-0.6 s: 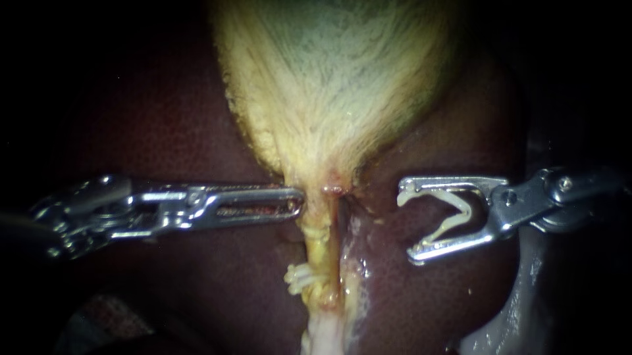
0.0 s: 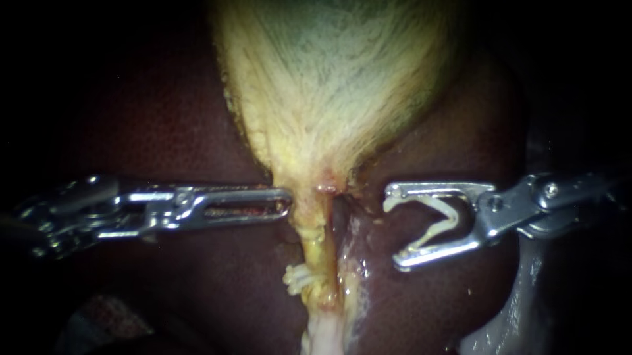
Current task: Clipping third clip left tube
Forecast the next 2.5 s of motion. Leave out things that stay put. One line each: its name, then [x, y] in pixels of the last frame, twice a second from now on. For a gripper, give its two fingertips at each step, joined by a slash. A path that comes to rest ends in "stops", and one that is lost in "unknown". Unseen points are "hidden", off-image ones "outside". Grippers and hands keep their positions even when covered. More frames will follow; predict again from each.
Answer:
white surgical clip: [424, 225] [385, 233] [347, 241] [320, 248] [299, 255] [286, 255]
left gripper: [291, 197]/[290, 206] [275, 200]/[274, 209] [258, 203]/[257, 212] [256, 206]/[255, 215] [261, 207]/[260, 216] [264, 208]/[263, 217]
right gripper: [386, 189]/[394, 264] [352, 203]/[356, 267] [319, 216]/[317, 270] [296, 223]/[291, 274] [279, 228]/[270, 279] [270, 227]/[255, 277]

